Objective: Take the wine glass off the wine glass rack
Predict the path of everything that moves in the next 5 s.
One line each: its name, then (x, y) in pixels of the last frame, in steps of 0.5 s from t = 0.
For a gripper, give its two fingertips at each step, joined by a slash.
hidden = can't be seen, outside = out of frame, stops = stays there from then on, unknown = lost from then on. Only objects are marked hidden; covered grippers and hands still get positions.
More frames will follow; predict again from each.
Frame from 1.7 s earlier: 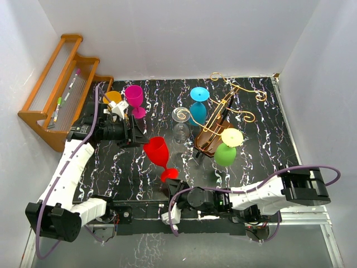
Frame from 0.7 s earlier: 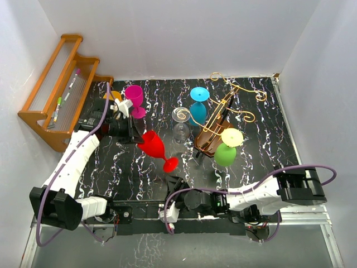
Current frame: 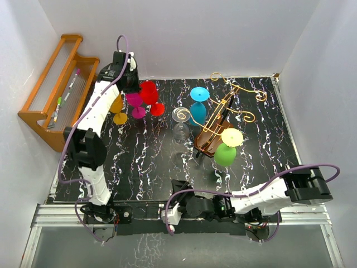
robot's left gripper: (140, 92)/(140, 92) (149, 88)/(149, 88) (145, 92)/(148, 92) (136, 82)/(146, 82) (106, 83)/(117, 81) (101, 106)/(112, 102) (113, 114)/(124, 112) (117, 115)/(127, 113) stops
robot's right gripper: (174, 188)/(172, 181) (177, 187)/(175, 180) (177, 187)/(175, 180) (173, 188)/(171, 181) (140, 140)/(143, 131) (185, 54)/(195, 49) (207, 76)/(210, 77) (207, 89)/(211, 90) (204, 89)/(208, 90) (200, 91)/(203, 91) (203, 87)/(203, 87)

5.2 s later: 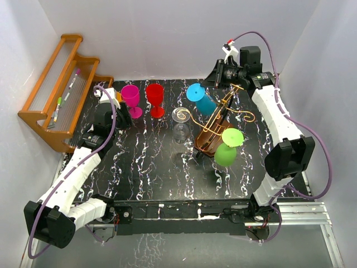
blue wine glass: (202, 100) (203, 99) (204, 97) (205, 96) (205, 96) (202, 97) (195, 102) (173, 87) (163, 111) (163, 128) (165, 159)
robot's left gripper: (119, 117)/(129, 115) (120, 117)/(130, 116) (121, 118)/(131, 116) (121, 118)/(131, 116) (121, 118)/(131, 116) (121, 118)/(131, 116) (122, 118)/(132, 116) (119, 118)/(130, 115) (105, 116)/(119, 110) (96, 102)/(112, 95) (129, 114)/(143, 111)
robot's right gripper: (201, 84)/(202, 84) (200, 85)/(200, 86) (194, 89)/(196, 89) (195, 89)/(195, 90) (196, 88)/(197, 88) (201, 89)/(202, 89) (194, 97)/(195, 97) (167, 84)/(168, 84) (158, 115)/(159, 114) (163, 156)/(163, 154) (171, 180)/(171, 179)

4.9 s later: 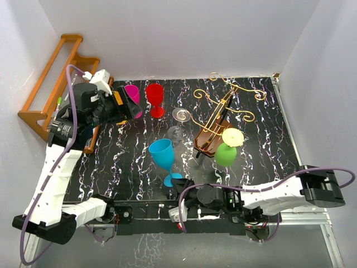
blue wine glass: (165, 160) (162, 157) (159, 157) (149, 147) (138, 137) (128, 131) (118, 127) (111, 125) stops
robot's left gripper: (126, 112)/(141, 108) (142, 133)/(152, 131) (144, 142)/(153, 141) (146, 146)/(147, 146) (127, 133)/(128, 132) (102, 126)/(102, 126) (97, 124)/(101, 122) (82, 117)/(98, 106) (93, 117)/(108, 108) (109, 115)/(123, 108) (126, 116)/(138, 112)
robot's right gripper: (171, 181)/(171, 180) (169, 176)/(168, 175) (166, 175)/(166, 175) (166, 173)/(165, 172) (171, 176)/(168, 170) (174, 175)/(172, 168) (174, 174)/(173, 167) (168, 173)/(169, 165) (150, 106)/(159, 96) (187, 78)/(194, 77) (184, 111)/(189, 111)

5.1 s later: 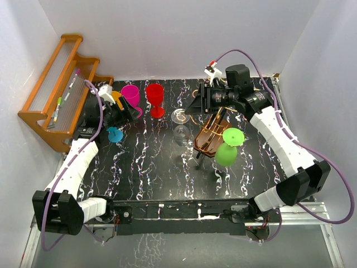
clear wine glass: (181, 127) (181, 127) (181, 127) (180, 124) (182, 119) (182, 115) (185, 112) (186, 123) (169, 155) (159, 167) (155, 164)
robot's left gripper: (127, 116)/(139, 112) (130, 117)/(141, 113) (131, 118)/(141, 113) (131, 118)/(141, 113) (131, 118)/(141, 113) (131, 118)/(141, 113) (131, 117)/(141, 112) (129, 111)/(140, 106) (117, 99)/(130, 93) (117, 106)/(130, 100) (126, 116)/(137, 112)
robot's right gripper: (185, 112)/(190, 112) (186, 118)/(191, 119) (185, 117)/(190, 118) (183, 115)/(187, 116) (181, 114)/(182, 114) (179, 108)/(180, 108) (184, 104)/(185, 104) (186, 120)/(187, 120) (166, 162)/(166, 161) (168, 197)/(168, 195) (166, 185)/(165, 184)

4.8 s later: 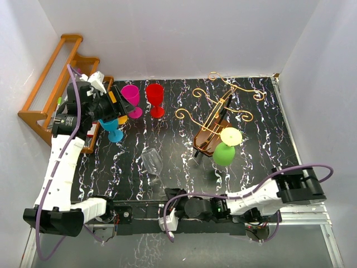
clear wine glass: (155, 167) (156, 159) (155, 158) (154, 159) (153, 160) (154, 159) (152, 157) (148, 148) (141, 135) (138, 126) (136, 120)
robot's left gripper: (122, 112)/(135, 108) (133, 129)/(142, 127) (137, 142)/(145, 141) (132, 138)/(141, 137) (135, 140)/(143, 139) (140, 146)/(146, 147) (145, 148)/(148, 148) (141, 144)/(142, 144) (129, 127)/(130, 127) (126, 116)/(128, 116) (125, 112)/(127, 111)
robot's right gripper: (165, 190)/(165, 190) (163, 178)/(163, 177) (163, 175)/(163, 175) (163, 176)/(163, 176) (163, 177)/(162, 176) (163, 175)/(163, 175) (162, 174)/(162, 174) (164, 173)/(162, 171) (165, 172)/(163, 170) (168, 170)/(166, 167) (172, 169)/(171, 165)

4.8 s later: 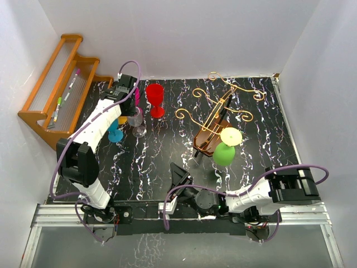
green wine glass: (226, 147) (226, 147) (226, 147) (226, 147) (226, 147) (226, 147) (226, 147) (225, 146) (221, 143) (216, 140) (202, 143)
robot's left gripper: (126, 114)/(128, 114) (120, 108)/(130, 108) (109, 101)/(121, 99) (118, 110)/(129, 108) (127, 108)/(137, 106) (128, 110)/(138, 109) (128, 112)/(138, 111) (129, 112)/(138, 111) (128, 112)/(138, 111) (128, 113)/(137, 112) (124, 110)/(134, 108)
robot's right gripper: (171, 168)/(170, 164) (173, 169)/(172, 165) (149, 135)/(153, 128) (230, 64)/(240, 63) (230, 122)/(240, 126) (236, 137)/(243, 144) (237, 136)/(242, 142) (238, 135)/(241, 138) (238, 134)/(238, 134) (237, 130)/(238, 131) (201, 127)/(202, 127)

